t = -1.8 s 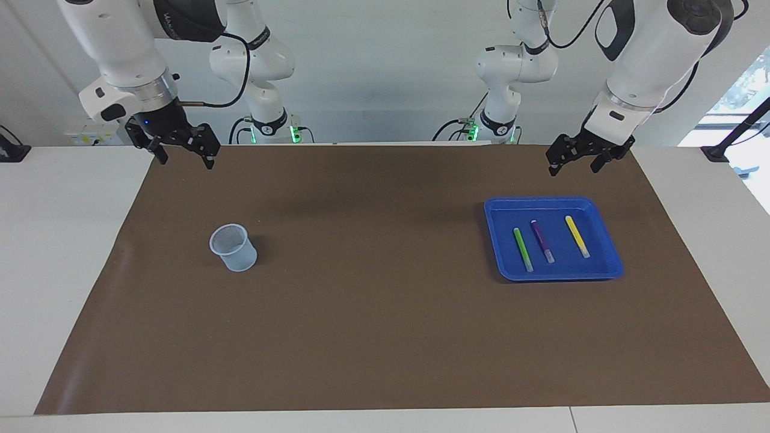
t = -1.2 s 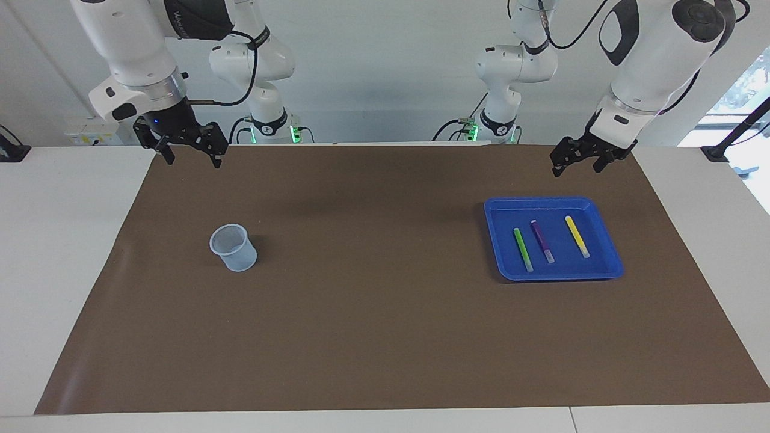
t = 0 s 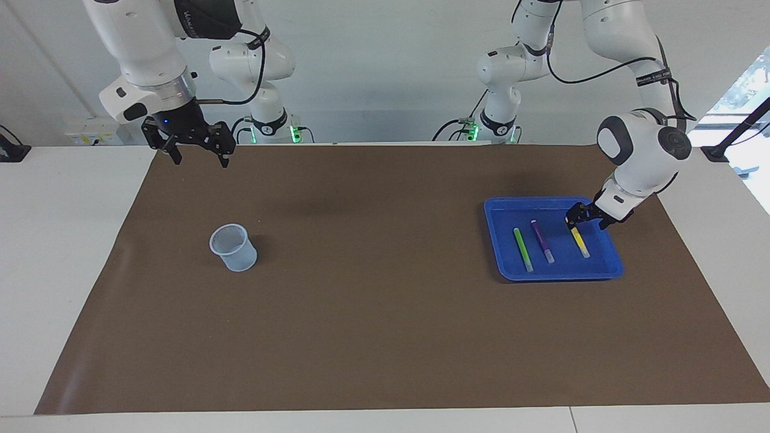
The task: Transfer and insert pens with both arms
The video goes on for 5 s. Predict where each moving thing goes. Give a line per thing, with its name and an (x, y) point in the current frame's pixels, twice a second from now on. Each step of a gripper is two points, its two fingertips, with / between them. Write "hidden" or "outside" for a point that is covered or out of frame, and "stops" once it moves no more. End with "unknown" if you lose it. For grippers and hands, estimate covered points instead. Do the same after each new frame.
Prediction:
yellow pen: (577, 237) (577, 237) (577, 237) (577, 237) (576, 237) (580, 236) (573, 227) (526, 199) (466, 166) (434, 153) (407, 147)
robot's left gripper: (572, 227)/(602, 227) (569, 236)/(595, 235) (569, 237)/(589, 236) (569, 237)/(585, 236) (573, 237)/(579, 237) (574, 237)/(580, 237) (578, 231)/(583, 230) (526, 207)/(530, 204) (459, 168)/(460, 163) (430, 155)/(430, 149) (400, 149)/(399, 143)
robot's right gripper: (180, 161)/(224, 164) (180, 161)/(223, 165) (179, 161)/(223, 165) (178, 161)/(222, 165) (178, 161)/(222, 165) (178, 161)/(222, 165) (178, 161)/(222, 165) (177, 161)/(220, 165) (192, 162)/(234, 163) (263, 154)/(300, 145) (325, 147)/(362, 133)

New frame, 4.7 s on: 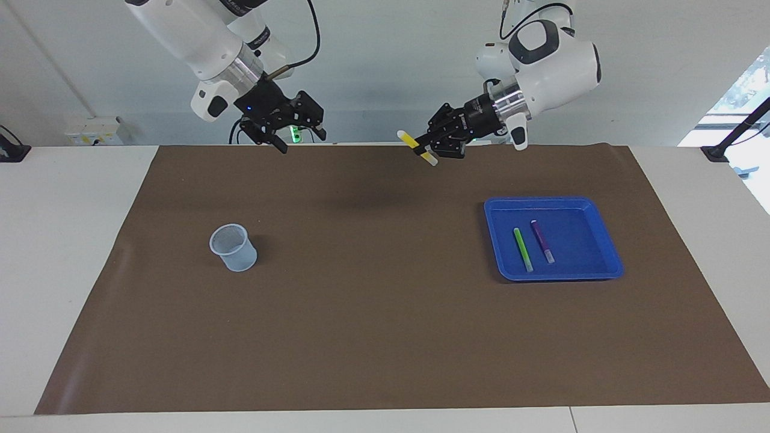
yellow pen: (417, 148) (401, 147) (401, 148) (401, 150) (401, 150) (394, 152) (387, 155) (331, 183) (264, 207) (218, 225) (214, 236)
robot's left gripper: (419, 152)/(418, 146) (398, 150)/(396, 145) (401, 153)/(398, 147) (400, 154)/(397, 149) (400, 154)/(397, 148) (400, 154)/(397, 148) (402, 157)/(396, 145) (414, 164)/(398, 133) (446, 181)/(428, 153) (483, 189)/(478, 166) (510, 195)/(518, 177)
robot's right gripper: (286, 150)/(322, 138) (342, 145)/(378, 130) (362, 141)/(399, 126) (373, 146)/(410, 129) (375, 149)/(408, 134) (389, 147)/(396, 144) (383, 151)/(390, 148) (328, 181)/(335, 179) (252, 206)/(260, 203) (202, 222)/(209, 220) (207, 234)/(214, 233)

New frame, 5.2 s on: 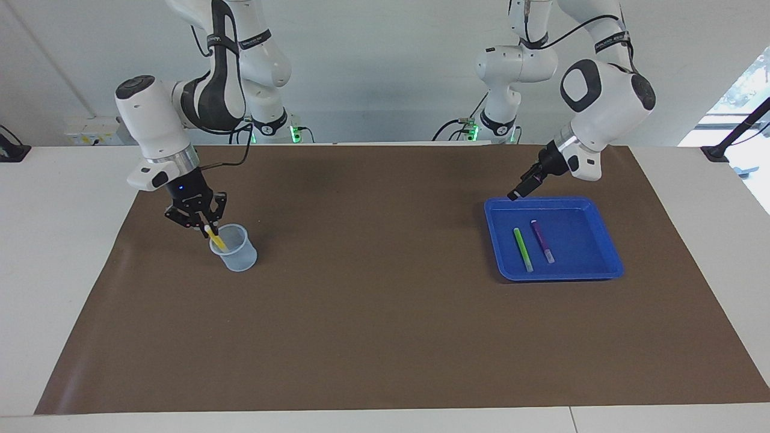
yellow pen: (215, 238) (221, 243) (226, 246) (224, 245) (228, 243) (235, 244) stops
purple pen: (543, 242) (543, 242) (543, 242) (543, 242) (544, 241) (546, 241) (547, 240) (551, 233) (550, 216) (519, 188) (464, 168)
robot's left gripper: (514, 201)/(528, 186) (531, 221)/(559, 215) (539, 238)/(568, 234) (540, 245)/(562, 242) (541, 246)/(558, 244) (545, 246)/(551, 245) (545, 246)/(551, 245) (550, 241)/(555, 240) (553, 222)/(558, 220) (519, 191)/(522, 187) (459, 171)/(458, 165)
robot's right gripper: (209, 237)/(216, 235) (214, 241)/(221, 239) (206, 242)/(223, 237) (185, 222)/(225, 212) (166, 187)/(211, 183) (171, 187)/(216, 183) (181, 178)/(226, 176) (171, 169)/(216, 170) (170, 165)/(215, 167) (186, 164)/(229, 164) (261, 158)/(296, 149)

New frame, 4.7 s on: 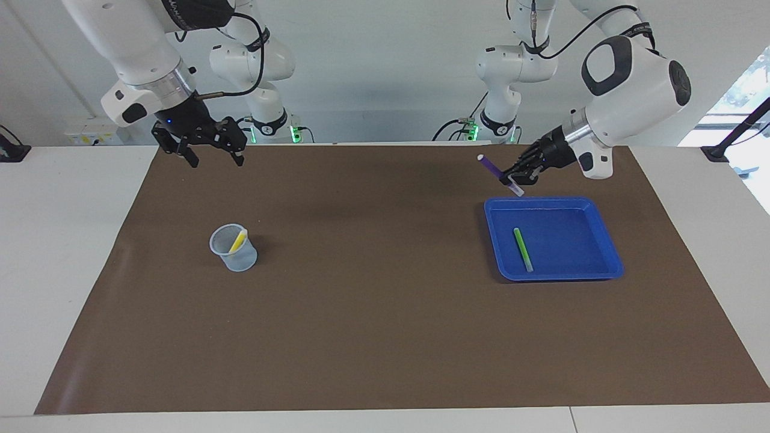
purple pen: (500, 174) (441, 163) (412, 158) (391, 150) (387, 150) (386, 150) (386, 150) (386, 150) (383, 152) (357, 170) (288, 196)
robot's left gripper: (494, 177)/(495, 173) (442, 169)/(440, 163) (401, 158)/(400, 152) (394, 157)/(392, 151) (390, 156)/(388, 150) (391, 157)/(389, 152) (391, 158)/(389, 152) (391, 158)/(389, 152) (392, 158)/(389, 153) (398, 165)/(388, 143) (432, 183)/(414, 153)
robot's right gripper: (209, 163)/(250, 160) (289, 158)/(323, 146) (342, 154)/(374, 140) (351, 155)/(383, 141) (357, 152)/(390, 136) (352, 152)/(386, 135) (358, 152)/(385, 138) (367, 150)/(387, 139) (375, 149)/(381, 145) (349, 165)/(356, 163) (277, 193)/(285, 190)

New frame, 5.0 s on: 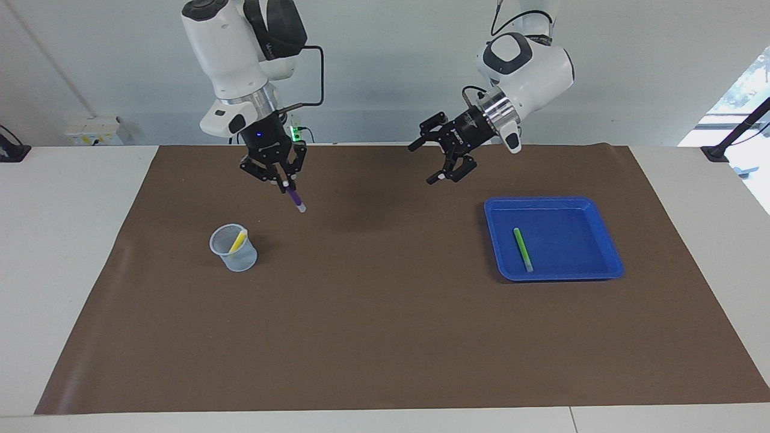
purple pen: (294, 195) (224, 215) (211, 230) (215, 240) (219, 246) (222, 248) (223, 249) stops
robot's left gripper: (429, 182)/(411, 151) (471, 197)/(457, 170) (494, 206)/(492, 181) (513, 224)/(518, 200) (525, 234)/(542, 219) (523, 245)/(551, 240) (515, 250)/(541, 247) (516, 251)/(534, 250) (522, 252)/(529, 252) (525, 251)/(531, 251) (534, 239)/(539, 238)
robot's right gripper: (283, 191)/(290, 189) (216, 209)/(224, 207) (203, 224)/(211, 222) (207, 238)/(215, 236) (215, 245)/(223, 243) (217, 249)/(224, 248) (208, 251)/(229, 246) (193, 239)/(232, 229) (171, 203)/(214, 201) (162, 167)/(208, 167) (164, 151)/(210, 152)

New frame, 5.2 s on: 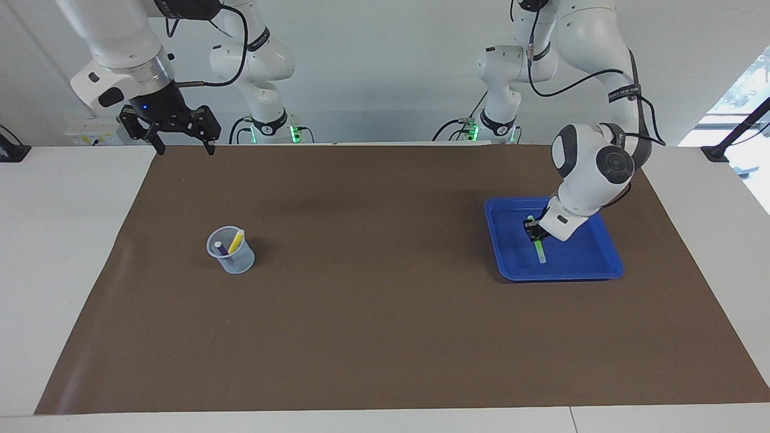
green pen: (537, 239) (509, 182) (466, 154) (420, 149) (384, 144) (377, 143) (377, 144) (377, 145) (344, 161) (279, 190) (232, 209)
robot's left gripper: (533, 228)/(539, 227) (510, 186)/(513, 183) (467, 158)/(467, 153) (413, 154)/(411, 148) (384, 149)/(382, 143) (375, 149)/(372, 143) (377, 150)/(373, 144) (376, 151)/(373, 145) (381, 155)/(373, 141) (393, 161)/(375, 129) (414, 174)/(393, 143)
robot's right gripper: (165, 151)/(211, 152) (164, 151)/(210, 152) (195, 152)/(238, 148) (271, 143)/(303, 127) (316, 149)/(348, 132) (345, 147)/(380, 130) (351, 147)/(376, 135) (365, 142)/(372, 139) (339, 156)/(347, 153) (272, 186)/(280, 184) (218, 207)/(226, 205)

